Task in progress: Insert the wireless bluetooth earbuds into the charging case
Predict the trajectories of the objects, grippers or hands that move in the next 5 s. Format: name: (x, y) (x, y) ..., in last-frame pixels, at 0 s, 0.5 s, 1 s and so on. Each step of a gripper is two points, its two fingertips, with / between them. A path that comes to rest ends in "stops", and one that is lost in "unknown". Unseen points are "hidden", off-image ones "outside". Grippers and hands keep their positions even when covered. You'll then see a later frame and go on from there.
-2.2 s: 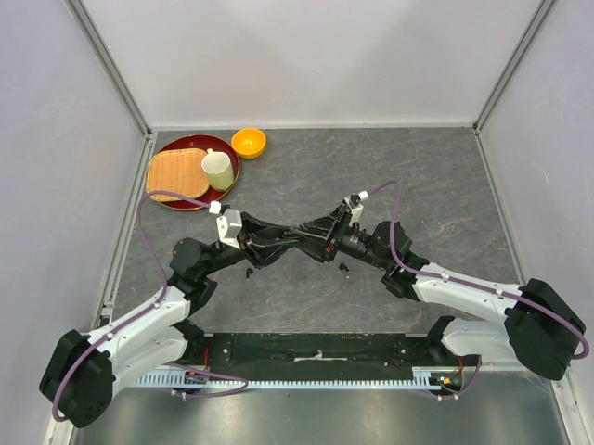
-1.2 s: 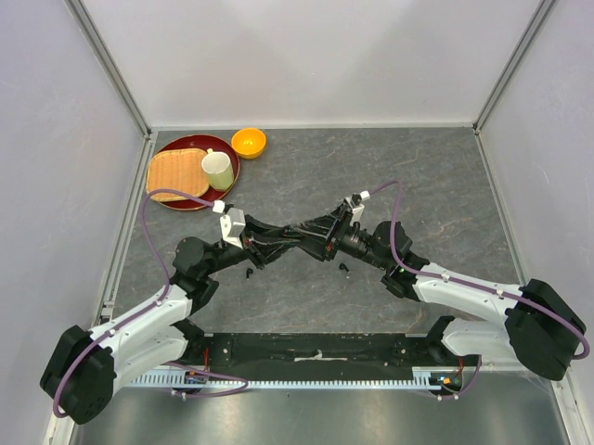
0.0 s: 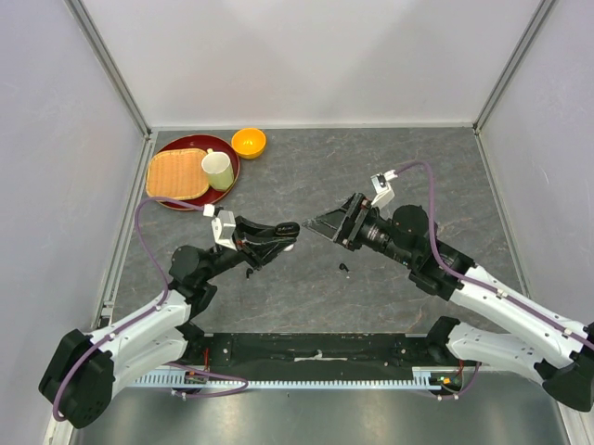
black charging case: (287, 229) (288, 230) (288, 233) (288, 235) (288, 238) (287, 240) (287, 243) (287, 248) (283, 248) (279, 248) (278, 248)
robot's left gripper: (292, 231)/(295, 236) (293, 232)/(295, 238) (294, 236)/(296, 241) (294, 242)/(295, 247) (294, 241)/(295, 246) (294, 244)/(295, 250) (294, 246)/(295, 252) (294, 253)/(295, 259) (290, 255)/(291, 260) (285, 254)/(286, 259) (285, 255)/(286, 261)
robot's right gripper: (305, 222)/(318, 228) (297, 237)/(314, 238) (297, 237)/(313, 238) (296, 236)/(312, 238) (292, 244)/(306, 244) (292, 244)/(307, 244) (293, 243)/(308, 243) (293, 237)/(308, 238) (304, 226)/(319, 225) (340, 236)/(357, 235) (342, 264)/(355, 260)

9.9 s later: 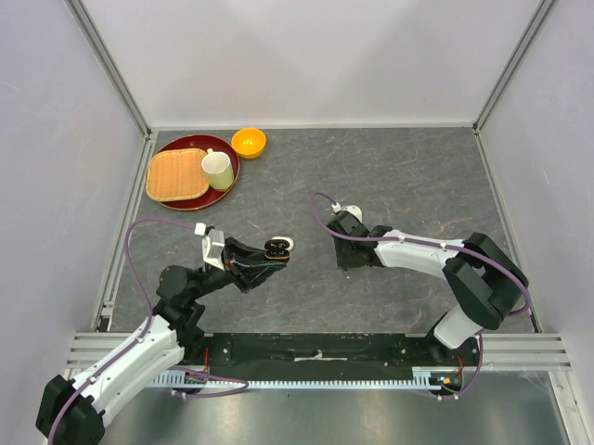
black earbud: hidden hidden (336, 240) (326, 236) (303, 242) (288, 246) (280, 251) stops
robot's right gripper: (342, 263)/(348, 262) (343, 263)/(347, 262) (338, 238)/(342, 237) (330, 229)/(334, 228) (302, 240)/(306, 238) (289, 243)/(293, 241) (281, 248)/(285, 245) stops

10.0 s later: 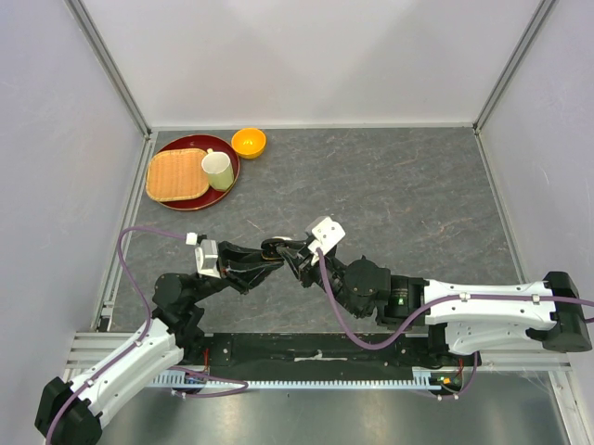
robot's right gripper: (280, 245)/(284, 242) (280, 244)/(283, 241) (281, 244)/(284, 241) (281, 246)/(284, 243) (278, 246)/(284, 242) (273, 251)/(288, 239) (283, 234)/(310, 218) (285, 230)/(307, 225) (267, 248)/(281, 247) (268, 245)/(281, 245) (264, 248)/(272, 249)

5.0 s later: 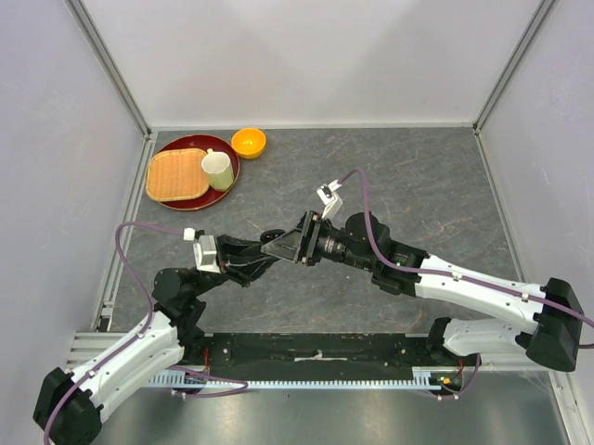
black charging case: (273, 239) (271, 236) (268, 235) (264, 236) (242, 240) (226, 244) (209, 246) (208, 240) (207, 235) stops
black earbud: hidden hidden hidden hidden (247, 242) (233, 246) (217, 247) (216, 240) (214, 235) stops
robot's left gripper: (281, 245)/(283, 251) (280, 242)/(282, 249) (279, 241)/(282, 247) (275, 241)/(278, 247) (249, 242)/(253, 247) (237, 243)/(241, 249) (222, 244)/(226, 251) (220, 236)/(225, 243) (218, 232)/(223, 239) stops
robot's right gripper: (264, 248)/(272, 249) (262, 247)/(270, 247) (261, 246)/(270, 245) (261, 246)/(281, 242) (299, 200)/(321, 202) (271, 242)/(289, 245) (247, 257)/(259, 261) (243, 260)/(253, 263) (244, 263)/(254, 267) (246, 265)/(255, 268) (247, 266)/(255, 269)

